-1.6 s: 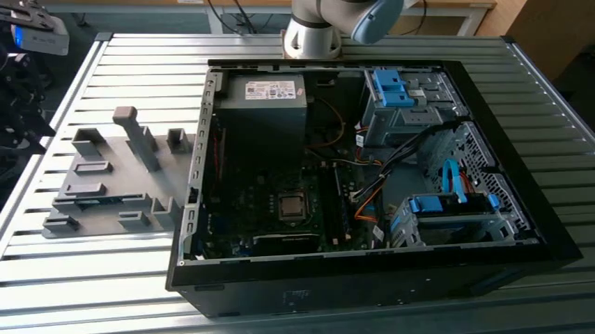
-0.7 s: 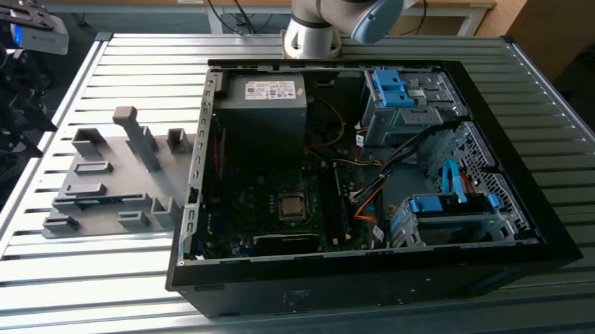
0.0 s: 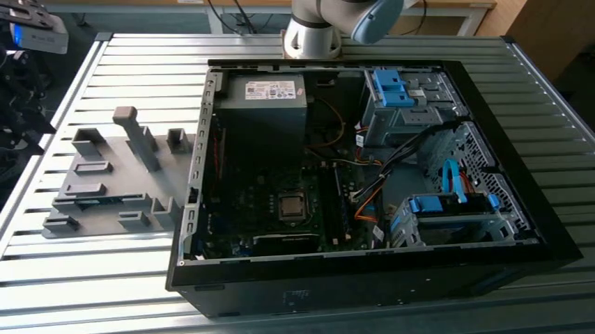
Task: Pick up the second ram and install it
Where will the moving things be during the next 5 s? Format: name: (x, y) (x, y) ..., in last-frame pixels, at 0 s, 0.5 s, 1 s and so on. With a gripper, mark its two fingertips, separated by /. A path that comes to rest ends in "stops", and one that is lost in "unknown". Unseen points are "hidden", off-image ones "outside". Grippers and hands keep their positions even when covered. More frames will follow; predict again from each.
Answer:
gripper: (53, 137)/(42, 161) (51, 143)/(45, 156) (48, 148)/(47, 150) (48, 148)/(47, 149) (48, 147)/(46, 150) (50, 141)/(44, 155) stops

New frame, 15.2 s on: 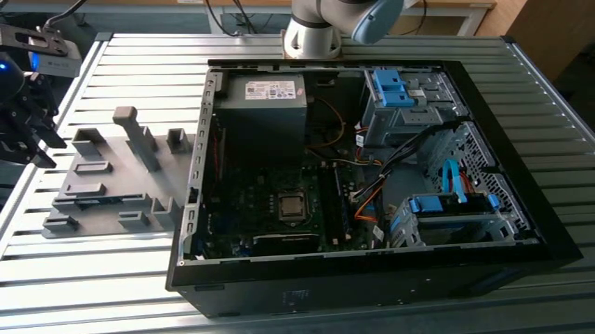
gripper: (64, 153)/(55, 171) (64, 153)/(55, 171) (65, 154)/(56, 172) (65, 155)/(56, 174) (66, 158)/(57, 176) (67, 160)/(59, 178) (68, 162)/(60, 180) (69, 163)/(60, 181) stops

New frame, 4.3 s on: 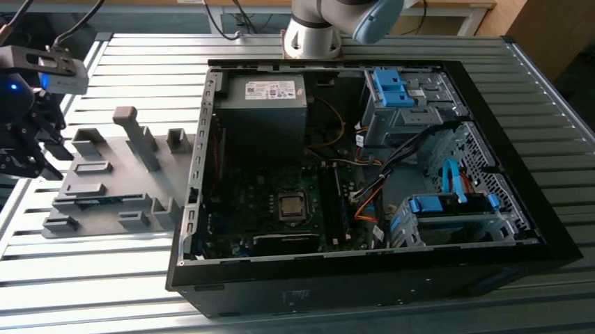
gripper: (70, 165)/(62, 183) (72, 165)/(64, 184) (73, 166)/(65, 184) (74, 168)/(66, 186) (75, 169)/(67, 187) (76, 171)/(68, 188) (77, 172)/(70, 190) (78, 174)/(71, 192) (79, 176)/(71, 194) stops

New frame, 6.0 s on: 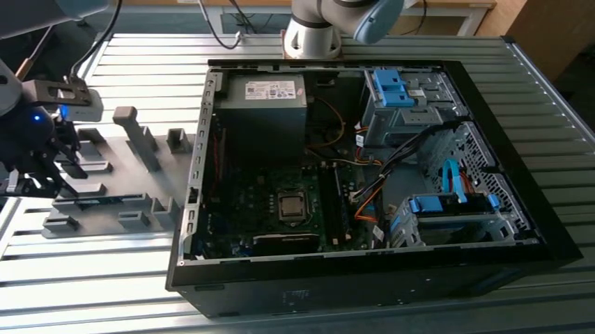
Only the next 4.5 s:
gripper: (85, 182)/(78, 200) (86, 184)/(79, 201) (88, 186)/(81, 203) (88, 187)/(81, 205) (90, 189)/(83, 206) (91, 190)/(84, 208) (92, 191)/(85, 209) stops

